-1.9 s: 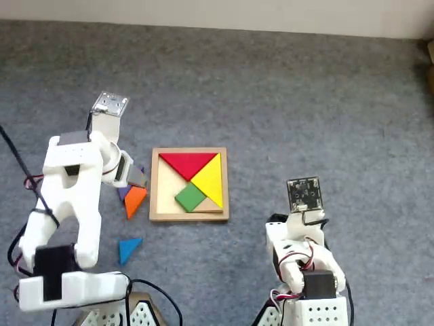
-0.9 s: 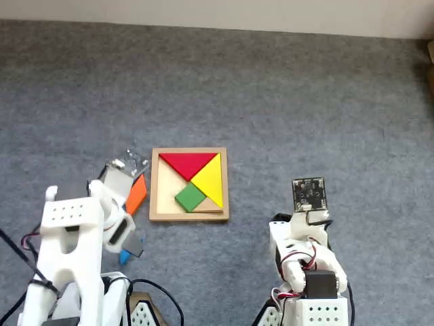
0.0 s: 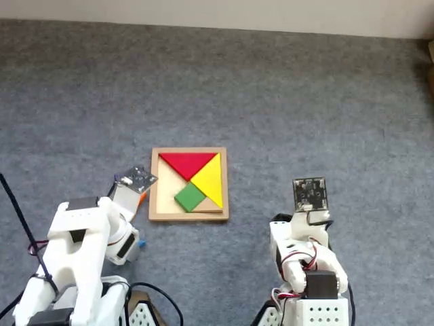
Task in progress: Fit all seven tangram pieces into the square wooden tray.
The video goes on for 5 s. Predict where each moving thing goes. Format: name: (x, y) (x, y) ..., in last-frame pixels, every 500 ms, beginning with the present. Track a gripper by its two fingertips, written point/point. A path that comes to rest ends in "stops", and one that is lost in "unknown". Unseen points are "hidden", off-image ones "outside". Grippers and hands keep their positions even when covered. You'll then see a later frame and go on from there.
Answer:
small blue triangle: (130, 249) (131, 244) (131, 240) hidden hidden hidden hidden (171, 191) (177, 181) (184, 171) (189, 165)
left gripper: (134, 257)/(117, 244) (139, 250)/(120, 240) (142, 244)/(123, 237) (140, 244)/(125, 237) (139, 244)/(127, 235) (148, 231)/(139, 220) (161, 214)/(154, 201) (174, 200)/(165, 186) (188, 191)/(172, 176) (202, 182)/(179, 166) (204, 171)/(184, 158)

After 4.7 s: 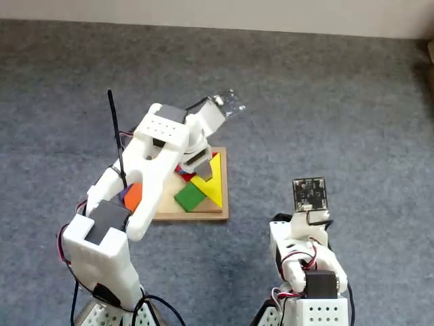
small blue triangle: (186, 166) (190, 164) hidden (190, 164) (190, 164) (190, 165) (189, 171) hidden (191, 179) stops
left gripper: (207, 178)/(182, 162) (202, 167)/(186, 156) (209, 170)/(191, 158) (222, 174)/(193, 159) (200, 159)/(184, 152) (195, 160)/(182, 154) (195, 171)/(184, 164) (198, 180)/(187, 171) (193, 185)/(182, 175) (183, 187)/(174, 178) (185, 185)/(175, 176)

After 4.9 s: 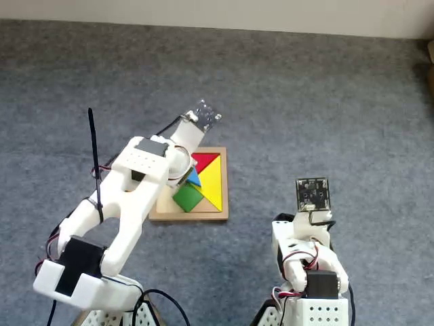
small blue triangle: (193, 178) (194, 179) (190, 178) hidden hidden hidden hidden hidden hidden (176, 179) hidden
large red triangle: (190, 164) (191, 163) (195, 160) (195, 160) (196, 160) (196, 160) hidden hidden hidden (196, 160) (199, 160)
green square: (188, 198) (188, 197) (190, 193) (190, 193) (190, 193) (190, 192) (190, 192) (190, 192) (190, 192) (190, 192) (196, 193)
left gripper: (184, 183)/(174, 174) (188, 190)/(178, 180) (187, 186)/(177, 176) (192, 184)/(182, 175) (197, 183)/(187, 173) (200, 183)/(190, 173) (193, 189)/(187, 178) (185, 190)/(180, 179) (175, 182)/(170, 172) (171, 181)/(165, 171) (179, 186)/(173, 175)

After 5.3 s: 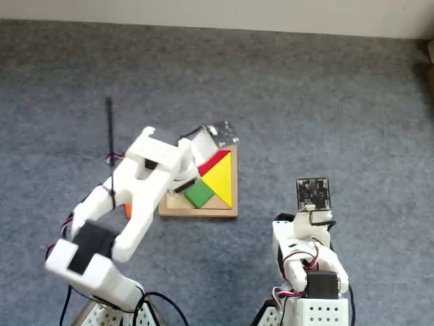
orange parallelogram: (136, 196) (136, 196) (135, 197) (135, 195) (139, 191) (156, 186) (175, 177) (179, 171) stops
purple triangle: hidden (127, 181) hidden hidden hidden hidden hidden hidden hidden hidden (122, 173)
left gripper: (184, 188)/(178, 177) (162, 193)/(147, 178) (148, 208)/(129, 190) (145, 202)/(128, 189) (147, 195)/(132, 185) (165, 190)/(148, 182) (186, 178)/(167, 173) (187, 170)/(168, 166) (173, 166)/(152, 163) (158, 162)/(137, 160) (145, 163)/(123, 158)

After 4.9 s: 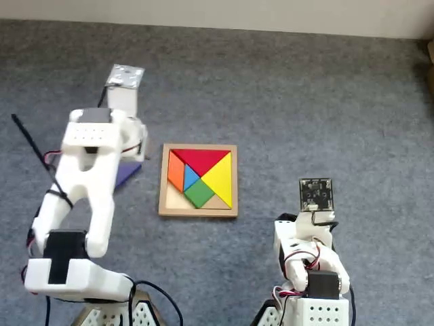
purple triangle: (123, 173) (119, 175) (118, 176) (119, 178) (127, 182) (148, 185) (161, 193) (174, 202) (177, 199) stops
left gripper: (146, 159)/(125, 157) (141, 177)/(116, 164) (133, 181)/(111, 166) (131, 183)/(113, 169) (138, 187)/(120, 174) (160, 187)/(140, 178) (171, 189)/(152, 191) (182, 191)/(165, 203) (192, 183)/(164, 201) (190, 185)/(164, 201) (178, 187)/(164, 198)

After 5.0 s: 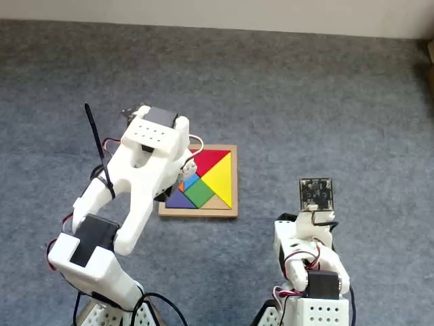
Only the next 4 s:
left gripper: (178, 187)/(164, 198) (176, 186)/(162, 196) (172, 184)/(158, 192) (167, 171)/(155, 176) (149, 167)/(141, 169) (126, 190)/(118, 191) (125, 217)/(116, 217) (126, 222)/(116, 222) (127, 227)/(117, 227)
right gripper: (285, 216)/(295, 216) (285, 216)/(295, 216) (285, 216)/(295, 216) (285, 216)/(295, 216) (285, 216)/(295, 216) (285, 219)/(295, 219) (285, 225)/(294, 225) (284, 227)/(294, 227) (284, 230)/(294, 230)

